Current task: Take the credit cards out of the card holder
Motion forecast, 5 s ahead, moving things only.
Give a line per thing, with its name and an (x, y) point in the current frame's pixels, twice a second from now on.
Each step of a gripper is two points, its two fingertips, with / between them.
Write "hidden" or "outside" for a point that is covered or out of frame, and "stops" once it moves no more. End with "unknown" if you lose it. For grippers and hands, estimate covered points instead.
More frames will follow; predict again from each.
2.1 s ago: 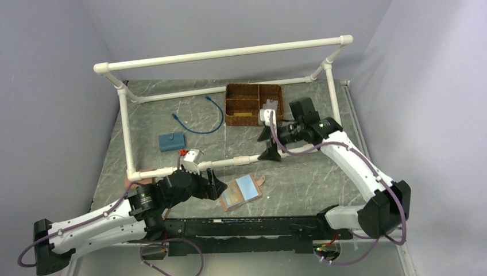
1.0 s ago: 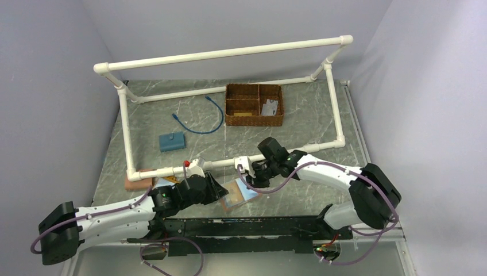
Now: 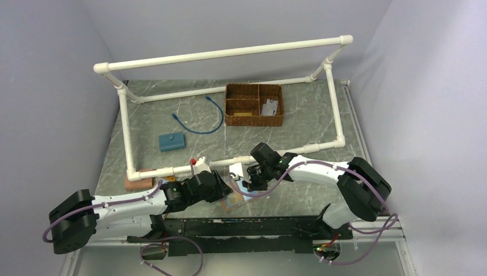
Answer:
robot's left gripper: (226, 192)/(232, 190) (225, 193)/(231, 190) (225, 194)/(232, 191) (226, 192)/(233, 189) (225, 192)/(233, 189) (225, 194)/(234, 191) (225, 194)/(235, 190) (227, 194)/(237, 190) (230, 190)/(236, 188) (235, 188)/(235, 188) (238, 188)/(240, 187)
robot's right gripper: (248, 191)/(248, 189) (248, 191)/(248, 190) (248, 191)/(247, 190) (248, 191)/(247, 190) (247, 192)/(247, 190) (247, 192)/(247, 190) (247, 192)/(247, 191) (247, 192)/(247, 191) (246, 192)/(245, 190) (246, 188)/(246, 186) (244, 176)/(246, 173)

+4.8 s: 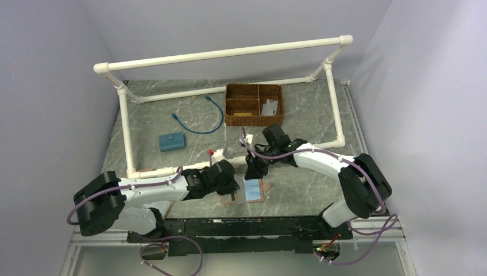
open brown card holder: (243, 191) (243, 190) (243, 190) (243, 190) (243, 190) (244, 189) (246, 187) (247, 187) (247, 186) (247, 180) (248, 180)
gold card with black stripe: (236, 192) (237, 191) (238, 191) (240, 191) (241, 190) (242, 189) (243, 187) (244, 187) (243, 186) (242, 181) (242, 182)
robot's left gripper: (238, 187)/(238, 187) (239, 189)/(246, 188) (245, 188)/(254, 186) (244, 189)/(254, 187) (236, 188)/(245, 187) (235, 186)/(244, 184) (237, 185)/(246, 184) (236, 186)/(245, 185) (241, 184)/(246, 182) (241, 183)/(247, 181) (241, 179)/(246, 178)
robot's right gripper: (245, 179)/(245, 175) (242, 173)/(246, 171) (242, 177)/(247, 175) (245, 181)/(249, 180) (247, 181)/(250, 180) (252, 182)/(252, 182) (252, 179)/(252, 179) (251, 183)/(254, 182) (253, 182)/(253, 182) (251, 176)/(251, 176) (251, 176)/(251, 176)

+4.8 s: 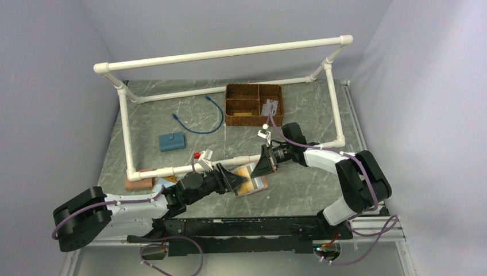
gold card with black stripe: (242, 181) (243, 183) (242, 183) (238, 186) (232, 190) (232, 182) (242, 173) (253, 170) (261, 169) (261, 169) (261, 162)
robot's left gripper: (240, 180)/(246, 178) (242, 179)/(246, 179) (244, 179)/(244, 179) (236, 183)/(236, 183) (228, 188)/(228, 188) (227, 182)/(227, 182) (240, 168)/(240, 168) (254, 169)/(254, 169) (261, 168)/(261, 168) (262, 166)/(262, 166) (246, 158)/(256, 168)
robot's right gripper: (251, 176)/(251, 176) (250, 177)/(250, 177) (250, 178)/(250, 178) (250, 180)/(250, 180) (252, 183)/(252, 183) (260, 178)/(262, 174) (270, 170)/(272, 151) (269, 173)/(263, 152) (266, 171)/(262, 158) (265, 170)/(264, 166) (264, 164)/(264, 163)

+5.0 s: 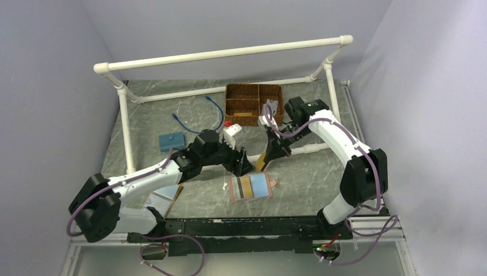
gold card with black stripe: (261, 162) (250, 118) (242, 105) (241, 105) (245, 115) stops
robot's left gripper: (243, 157)/(254, 168) (214, 160)/(231, 165) (206, 162)/(225, 166) (206, 163)/(224, 166) (207, 165)/(225, 167) (216, 173)/(230, 173) (223, 179)/(232, 176) (228, 185)/(234, 183) (232, 189)/(238, 186) (236, 190)/(241, 188) (239, 190)/(245, 188)
robot's right gripper: (264, 161)/(264, 161) (253, 118)/(253, 118) (243, 105)/(243, 105) (241, 104)/(241, 104) (254, 112)/(260, 110) (249, 123)/(253, 115) (261, 172)/(260, 161) (252, 187)/(252, 187) stops

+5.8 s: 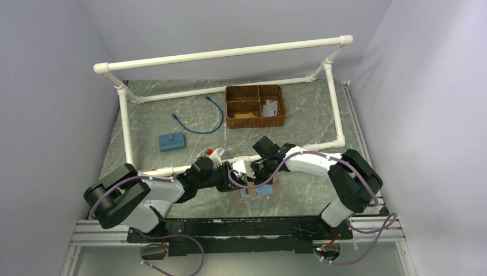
open brown card holder: (253, 186) (253, 186) (253, 186) (250, 185) (248, 185) (246, 183) (244, 181) (244, 179) (244, 179) (245, 181) (246, 184)
robot's left gripper: (243, 186)/(246, 184) (247, 182)/(250, 181) (245, 182)/(249, 181) (242, 182)/(242, 182) (238, 184)/(238, 184) (238, 183)/(238, 183) (239, 181)/(239, 181) (241, 178)/(241, 178) (241, 178)/(241, 178) (237, 176)/(239, 178) (223, 175)/(232, 185)
robot's right gripper: (255, 186)/(255, 186) (255, 186)/(255, 186) (254, 186)/(254, 186) (254, 183)/(253, 181) (250, 190)/(248, 184) (251, 191)/(248, 182) (251, 189)/(247, 180) (248, 183)/(246, 178) (248, 180)/(248, 180) (247, 183)/(247, 183) (250, 185)/(250, 185)

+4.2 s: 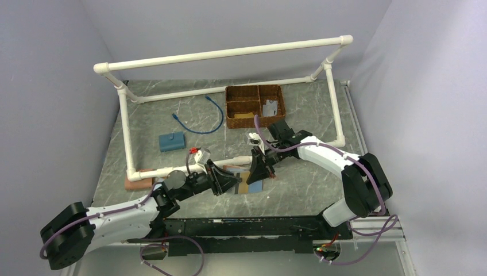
open brown card holder: (244, 180) (246, 182) (247, 185) (248, 186) (248, 186) (247, 187) (244, 188) (243, 189) (241, 190) stops
gold card with black stripe: (243, 182) (245, 185) (248, 187) (249, 188) (249, 188) (248, 188) (247, 189) (249, 189) (250, 188) stops
robot's left gripper: (239, 176)/(241, 178) (232, 175)/(237, 182) (217, 177)/(227, 187) (226, 185)/(236, 195) (232, 183)/(238, 190) (236, 188)/(236, 188) (232, 190)/(232, 190) (231, 191)/(231, 191) (229, 192)/(229, 192) stops
robot's right gripper: (247, 182)/(247, 182) (248, 184)/(248, 184) (252, 186)/(252, 186) (252, 187)/(252, 187) (252, 187)/(252, 187) (252, 187)/(252, 187) (250, 186)/(250, 186) (253, 187)/(253, 187) (254, 186)/(254, 186) stops

